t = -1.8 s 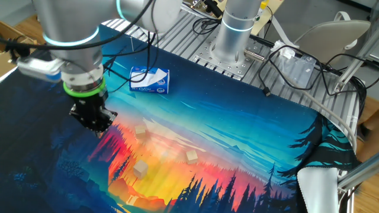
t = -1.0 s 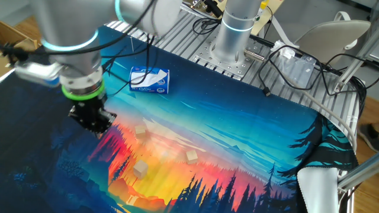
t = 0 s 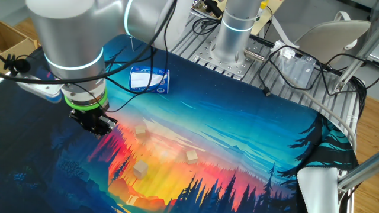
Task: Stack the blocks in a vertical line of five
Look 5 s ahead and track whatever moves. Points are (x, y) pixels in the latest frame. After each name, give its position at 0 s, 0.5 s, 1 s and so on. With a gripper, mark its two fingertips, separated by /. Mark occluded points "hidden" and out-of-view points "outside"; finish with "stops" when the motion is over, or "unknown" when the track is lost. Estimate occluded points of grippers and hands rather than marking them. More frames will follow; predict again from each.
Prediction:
gripper: (98, 136)/(98, 136) (97, 136)/(97, 136) (97, 136)/(97, 136) (98, 135)/(98, 135) (97, 136)/(97, 136) (96, 135)/(95, 135) (94, 134)/(87, 131) (92, 125)/(80, 121) (93, 119)/(76, 113) (94, 113)/(78, 107) (95, 112)/(79, 107)

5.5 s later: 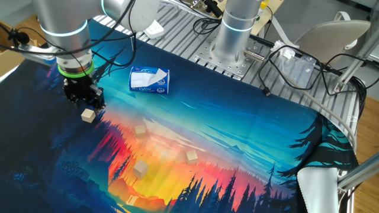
small wooden cube: (88, 115) (88, 115) (88, 115) (88, 117) (93, 120) (100, 122) (112, 127) (119, 129) stops
gripper: (97, 112)/(81, 107) (97, 113)/(82, 109) (94, 114)/(85, 111) (93, 114)/(86, 112) (98, 117)/(90, 114) (104, 121)/(97, 117) (117, 124)/(110, 119) (125, 127)/(118, 123) stops

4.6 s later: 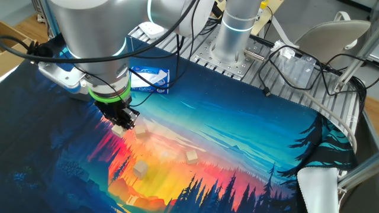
small wooden cube: (120, 130) (120, 130) (120, 130) (120, 130) (120, 130) (121, 131) (125, 134) (130, 142) (135, 151) (138, 158) (139, 161)
gripper: (125, 128)/(117, 123) (125, 128)/(117, 124) (125, 127)/(117, 124) (125, 127)/(117, 124) (125, 128)/(117, 125) (126, 129)/(117, 126) (132, 134)/(123, 131) (137, 143)/(129, 139) (143, 152)/(135, 148) (144, 157)/(136, 153) (144, 161)/(137, 156)

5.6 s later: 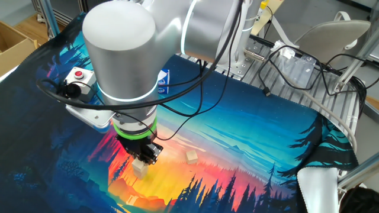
gripper: (145, 162)/(138, 157) (145, 163)/(138, 159) (145, 163)/(138, 159) (144, 163)/(137, 158) (145, 163)/(137, 158) (147, 164)/(136, 156) (152, 160)/(133, 146) (163, 146)/(146, 134) (177, 142)/(162, 130) (184, 142)/(169, 131) (184, 142)/(169, 132)

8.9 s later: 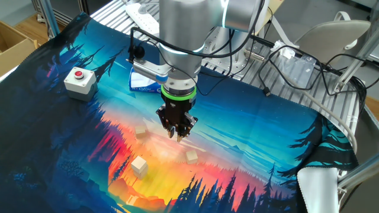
gripper: (179, 140)/(173, 137) (183, 140)/(172, 134) (188, 141)/(172, 133) (188, 141)/(172, 133) (188, 141)/(172, 133) (188, 141)/(172, 133) (184, 142)/(168, 134) (184, 141)/(168, 133) (184, 141)/(168, 133) (184, 141)/(167, 134) (179, 139)/(172, 137)

